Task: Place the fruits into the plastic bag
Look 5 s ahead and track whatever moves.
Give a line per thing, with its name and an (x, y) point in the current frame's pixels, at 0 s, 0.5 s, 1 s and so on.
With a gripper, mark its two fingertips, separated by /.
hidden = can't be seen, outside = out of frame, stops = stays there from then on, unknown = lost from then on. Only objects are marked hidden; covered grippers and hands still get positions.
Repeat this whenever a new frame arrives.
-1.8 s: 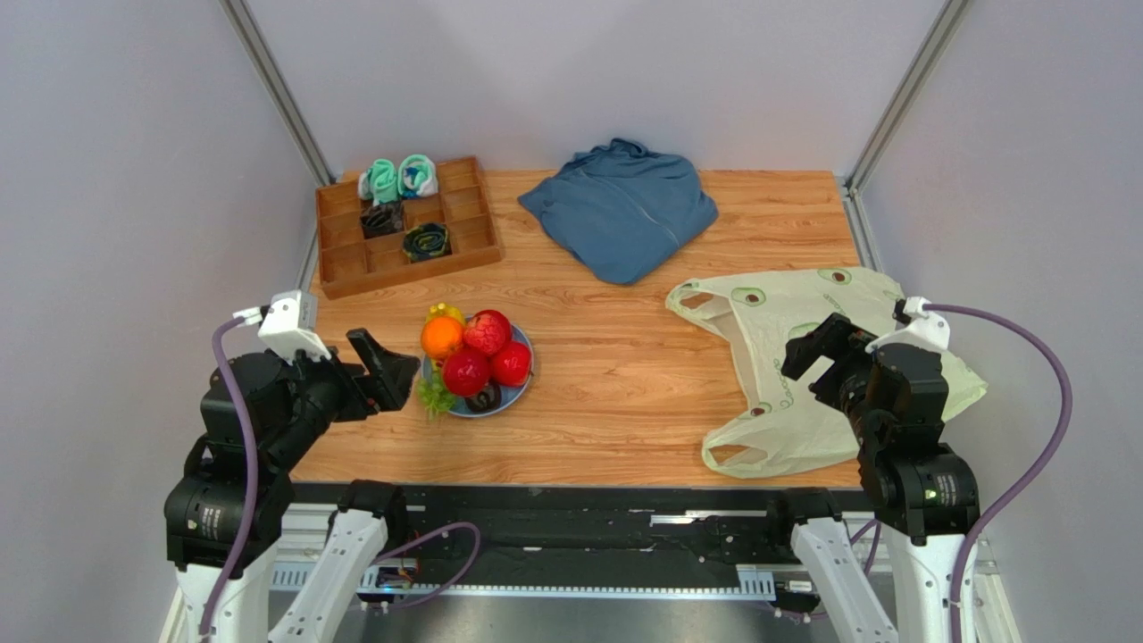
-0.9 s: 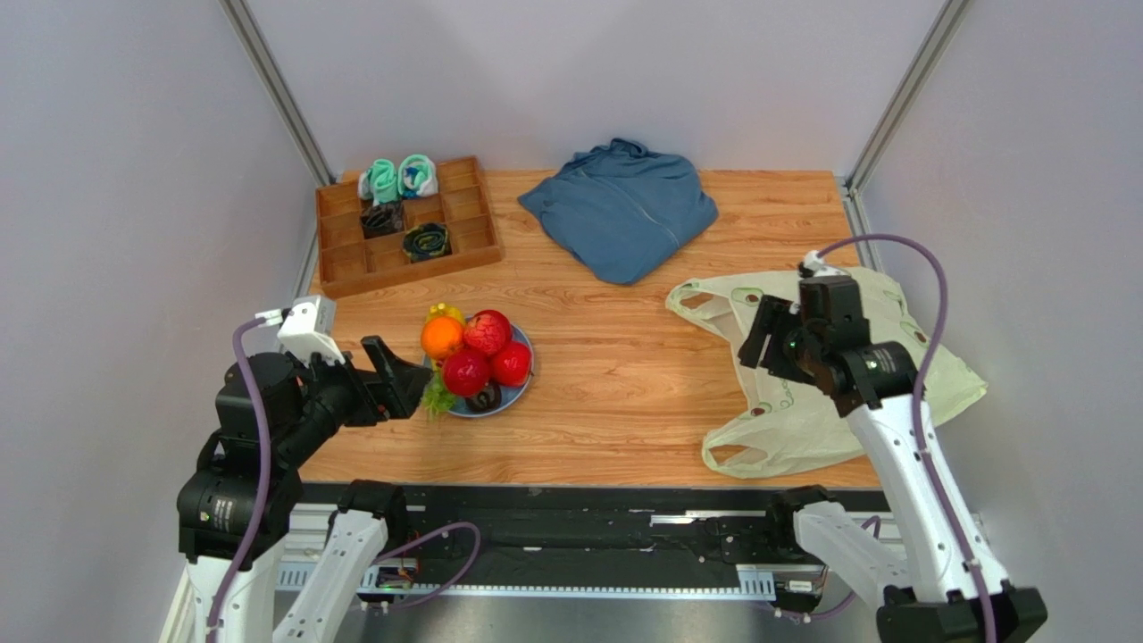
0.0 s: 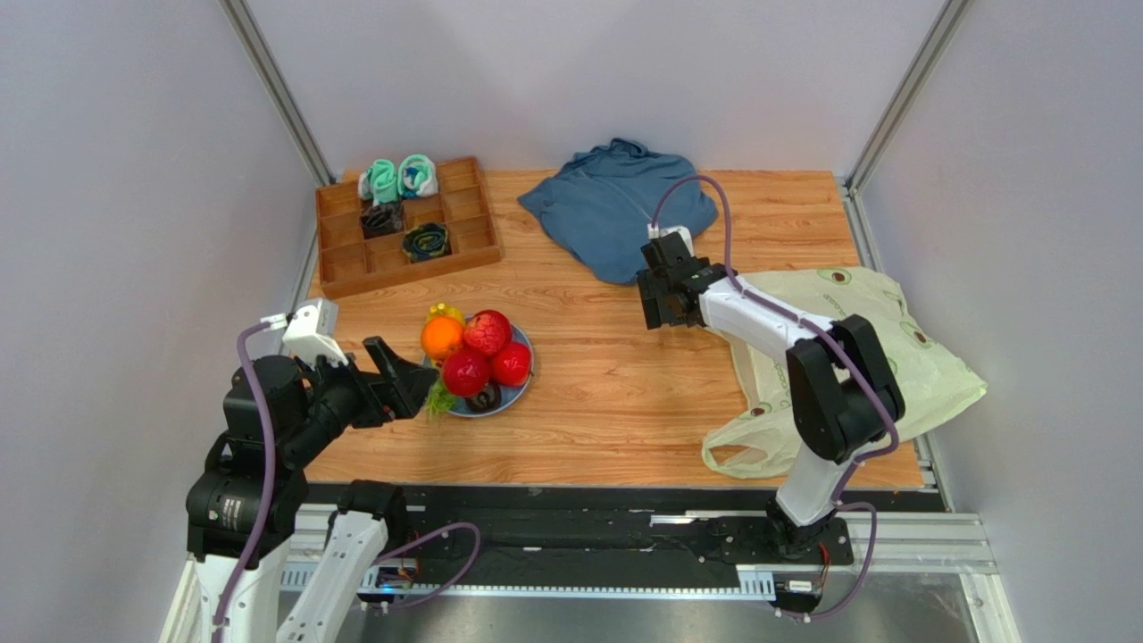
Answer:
pale green plastic bag: (825, 366) (799, 362) (762, 377) (714, 404) (689, 416) (692, 416) (684, 425) (671, 424) (657, 411) (649, 406) (649, 404)
robot's left gripper: (391, 376)/(437, 369) (389, 376)/(435, 368) (427, 366)/(464, 359) (474, 375)/(503, 372) (514, 382)/(545, 382) (543, 387)/(567, 387) (546, 383)/(566, 382) (557, 384)/(557, 384) (560, 350)/(560, 350) (549, 348)/(549, 348) (549, 356)/(549, 356)
robot's right gripper: (663, 317)/(702, 309) (671, 301)/(671, 301) (620, 330)/(620, 330) (568, 412)/(568, 412) (548, 428)/(548, 428) (557, 428)/(557, 428) (551, 430)/(551, 430) (545, 428)/(557, 418) (585, 389)/(633, 366) (579, 401)/(630, 385) (570, 413)/(620, 394)

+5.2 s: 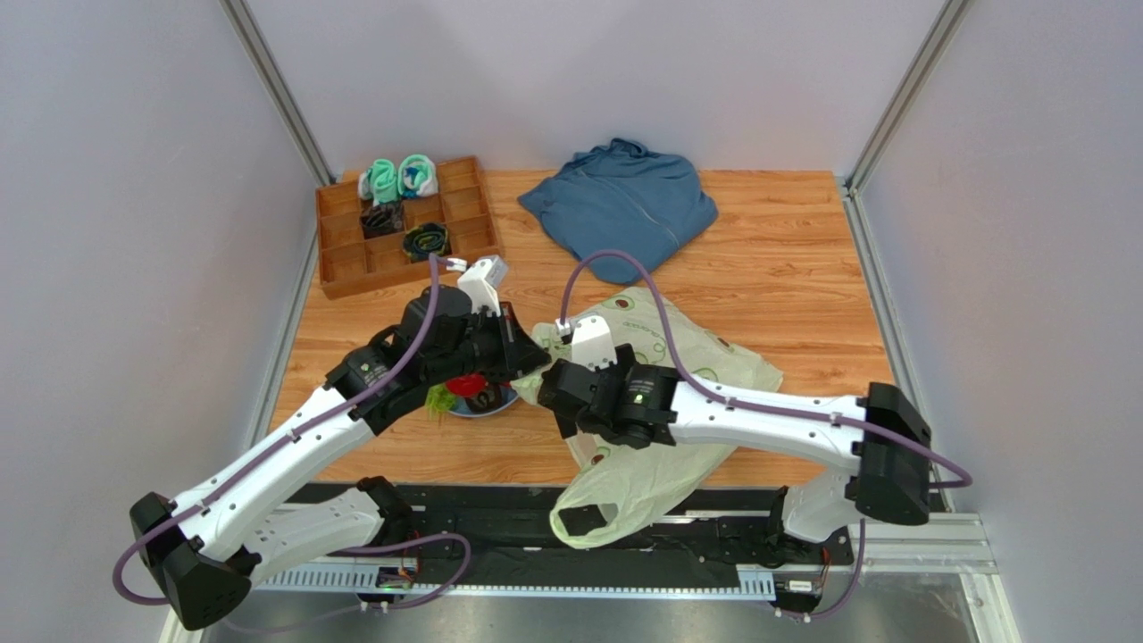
pale green plastic bag: (650, 404) (653, 387) (640, 369) (641, 362) (636, 370) (635, 379) (639, 382) (636, 381) stops
robot's left gripper: (549, 357)/(549, 357) (546, 355)/(546, 355) (492, 304)/(534, 316) (430, 329)/(473, 355) (407, 378)/(458, 381) (412, 375)/(466, 370) (434, 376)/(483, 368) stops
robot's right gripper: (572, 410)/(620, 393) (625, 379)/(625, 379) (645, 349)/(645, 349) (639, 342)/(640, 342) (635, 334)/(635, 334) (643, 344)/(643, 344) (638, 350)/(638, 350) (632, 349)/(632, 349) (624, 349)/(624, 349) stops

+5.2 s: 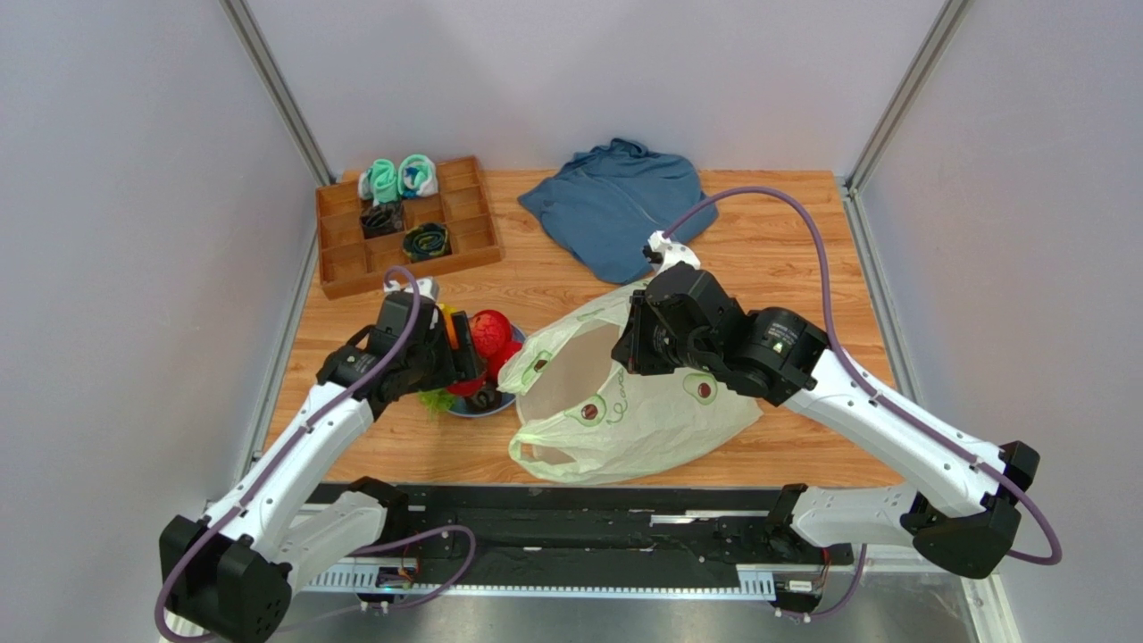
pale green plastic bag: (629, 386) (629, 386) (629, 386) (630, 386) (634, 387) (638, 394) (641, 400) (641, 400) (642, 399) (636, 390) (620, 364)
dark red fruit with leaf: (464, 372) (459, 369) (481, 349) (533, 343) (567, 366) (576, 375) (585, 385) (623, 375) stops
robot's left gripper: (441, 376)/(481, 366) (436, 382)/(475, 374) (438, 335)/(472, 345) (540, 334)/(571, 352) (549, 363)/(581, 377) (562, 372)/(596, 383) (559, 369)/(594, 383) (501, 342)/(538, 369) (508, 361)/(551, 385) (528, 365)/(528, 365) (568, 372)/(568, 372)
robot's right gripper: (616, 352)/(616, 352) (616, 351)/(616, 351) (616, 351)/(616, 351) (618, 351)/(618, 351) (619, 350)/(619, 350) (618, 355)/(618, 355) (618, 361)/(618, 361) (618, 363)/(618, 363) (625, 367)/(625, 367) (635, 361)/(635, 361) (649, 308)/(673, 308)

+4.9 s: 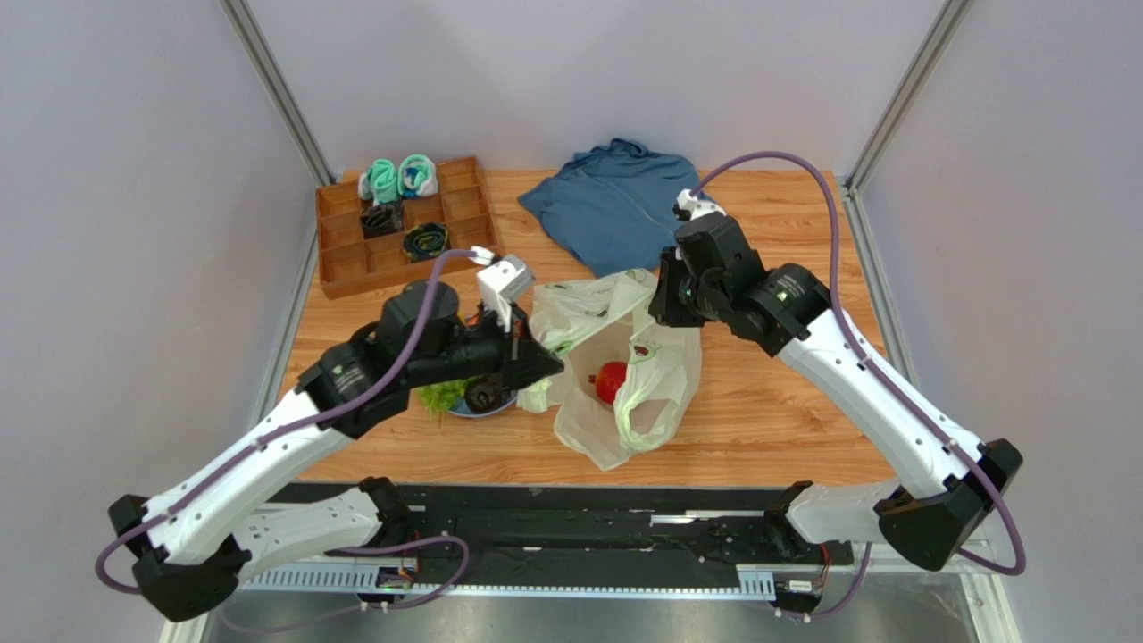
pale green plastic bag: (616, 364) (630, 361) (634, 354) (634, 354) (634, 354) (638, 357) (642, 365) stops
dark red fruit with leaf: (614, 382) (625, 347) (627, 341) (627, 341) (627, 341) (622, 353) (613, 377) stops
robot's left gripper: (563, 364)/(563, 364) (566, 368)/(566, 368) (569, 353)/(569, 353) (567, 349)/(567, 349) (561, 351)/(561, 351) (551, 325)/(551, 325) (542, 325)/(542, 325) (527, 310)/(569, 326) (422, 281)/(474, 287) (436, 327)/(481, 324) (450, 316)/(494, 324)
robot's right gripper: (653, 308)/(658, 308) (660, 354)/(716, 352) (654, 428)/(707, 424) (613, 443)/(660, 433) (625, 442)/(646, 436) (662, 378)/(662, 378) (711, 332)/(712, 332) (702, 338)/(702, 338) stops

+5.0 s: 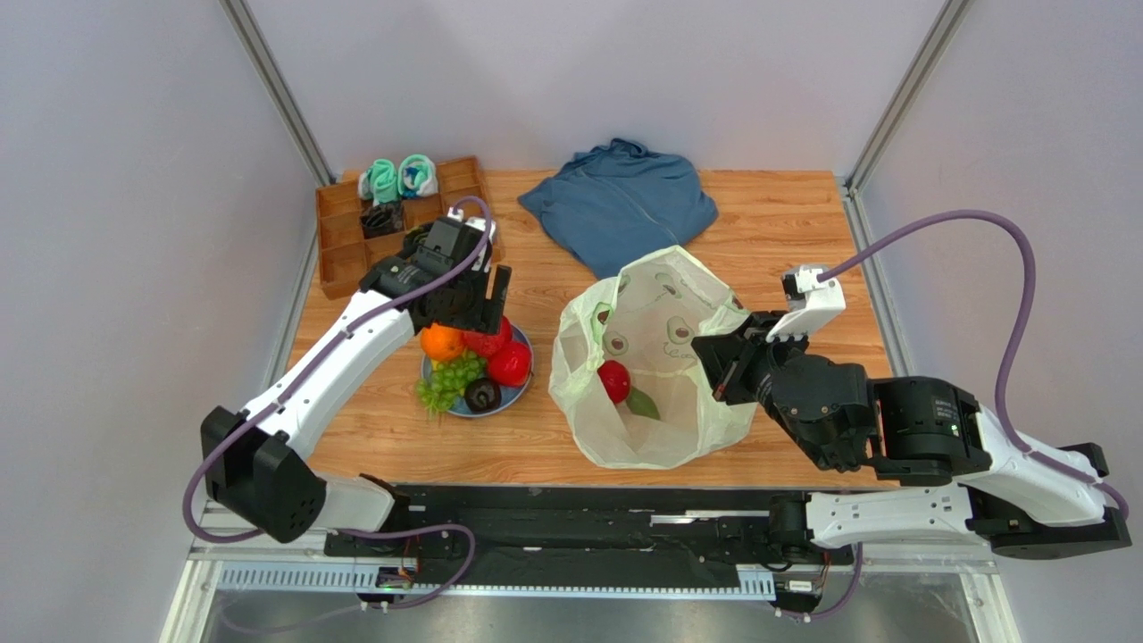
red apple: (488, 332) (488, 332) (487, 332) (486, 332) (486, 332) (488, 329) (492, 311) (526, 281) (630, 345) (624, 363) (637, 374)
robot's left gripper: (451, 316)/(495, 324) (460, 314)/(505, 328) (467, 319)/(510, 334) (468, 321)/(510, 337) (472, 323)/(506, 337) (477, 316)/(511, 331) (478, 288)/(515, 299) (517, 255)/(546, 278) (637, 326)/(658, 357) (611, 335)/(645, 358) (612, 352)/(653, 379)

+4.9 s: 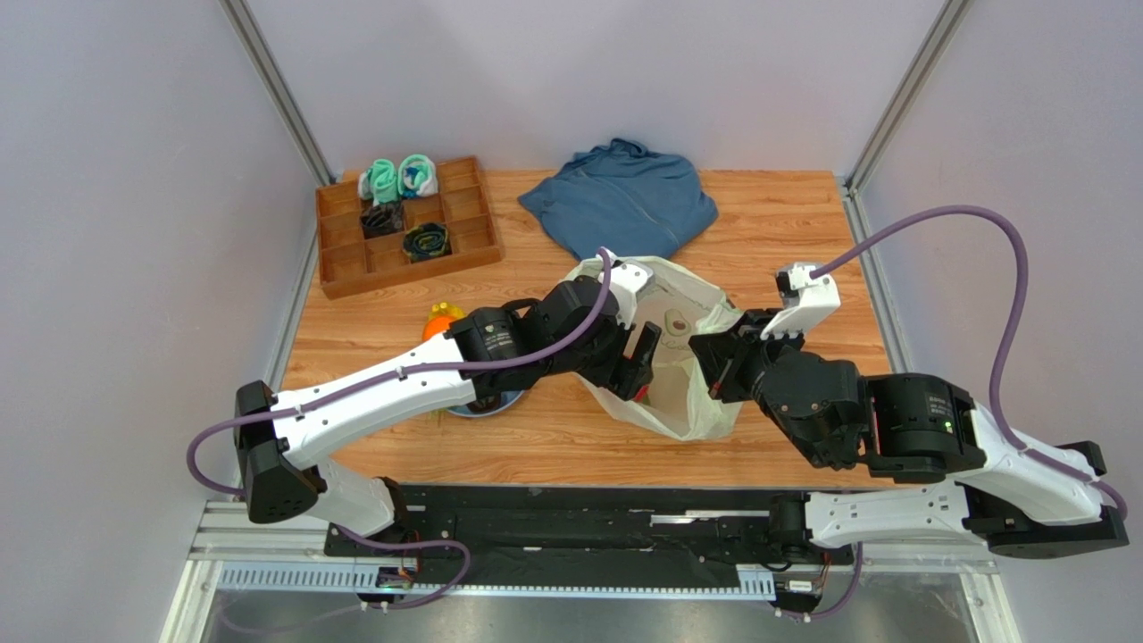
pale green plastic bag: (654, 348) (654, 338) (643, 343) (632, 345) stops
red apple: (632, 379) (662, 354) (649, 373) stops
orange: (445, 339) (445, 339) hidden (445, 339) (445, 339) (445, 339) (445, 339) (445, 339) (444, 337) (450, 327) (477, 316)
robot's left gripper: (612, 351)/(652, 377) (616, 354)/(656, 384) (600, 325)/(622, 380) (463, 269)/(512, 283) (417, 329)/(468, 325) (418, 333)/(467, 325) (420, 340)/(467, 330) (423, 344)/(464, 336) (422, 344)/(461, 336) (427, 332)/(466, 325) (470, 311)/(494, 316)

